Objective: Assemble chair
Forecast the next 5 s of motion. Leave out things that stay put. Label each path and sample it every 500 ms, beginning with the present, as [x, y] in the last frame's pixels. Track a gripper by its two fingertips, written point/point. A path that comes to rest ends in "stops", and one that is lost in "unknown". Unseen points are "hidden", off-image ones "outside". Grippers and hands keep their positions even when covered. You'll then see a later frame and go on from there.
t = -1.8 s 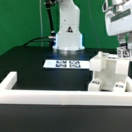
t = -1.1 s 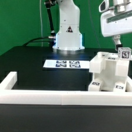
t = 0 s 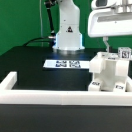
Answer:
gripper: [113, 52]/outside [119, 52]/[129, 51] [119, 52]/[129, 51] [119, 52]/[129, 51] [123, 52]/[129, 51] [122, 52]/[130, 51] [120, 51]/outside [118, 51]/outside [117, 51]/outside [120, 51]/outside [123, 51]/outside

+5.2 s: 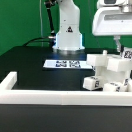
white chair assembly: [112, 71] [113, 71] [116, 71] [118, 71] [120, 71] stops
gripper: [123, 51]/outside [122, 52]/outside [121, 52]/[131, 51] [122, 52]/[129, 51] [118, 52]/outside [116, 52]/outside [118, 51]/outside [116, 51]/outside [117, 51]/outside [115, 52]/outside [119, 52]/outside

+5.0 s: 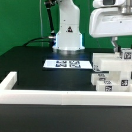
gripper: [119, 52]/outside [121, 52]/[131, 51] [120, 52]/[131, 51] [121, 51]/[131, 52] [122, 51]/[129, 52] [125, 51]/[129, 53] [123, 51]/[131, 53] [120, 51]/outside [116, 52]/outside [116, 53]/outside [122, 53]/outside

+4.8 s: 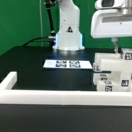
white chair assembly: [122, 71] [122, 71] [122, 71] [122, 71] [122, 72] [122, 72] [122, 72] [122, 72] [122, 72] [120, 71] [116, 71]
gripper: [119, 53]/outside [122, 53]/outside [123, 52]/outside [124, 52]/[131, 53] [126, 52]/[131, 54] [127, 52]/[130, 54] [124, 52]/outside [121, 52]/outside [118, 53]/outside [120, 53]/outside [119, 53]/[131, 53]

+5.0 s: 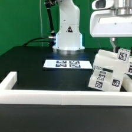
white chair assembly: [116, 71] [111, 69] [117, 71] [117, 71] [117, 71] [117, 71] [117, 70] [115, 70] [112, 70] [110, 70] [110, 71]
white tagged cube nut: [124, 55] [124, 58] [131, 61] [131, 61] [131, 61] [131, 60] [131, 57] [131, 55] [128, 54] [124, 54] [122, 55]
gripper: [119, 53]/[131, 53] [117, 52]/[130, 53] [114, 43]/outside [114, 41]/outside [115, 42]/outside [116, 45]/outside [113, 48]/outside [110, 47]/[130, 47] [101, 50]/[122, 50] [96, 57]/[116, 59] [92, 57]/[112, 59]

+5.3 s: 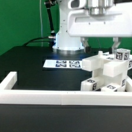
gripper: [90, 48]/[111, 49] [92, 38]/[111, 37] [92, 39]/[111, 37] [89, 42]/[109, 40] [91, 43]/[110, 42] [94, 45]/[111, 44] [91, 47]/[109, 46] [90, 52]/[107, 51] [93, 54]/[109, 53] [90, 56]/[106, 55] [88, 60]/[103, 60]

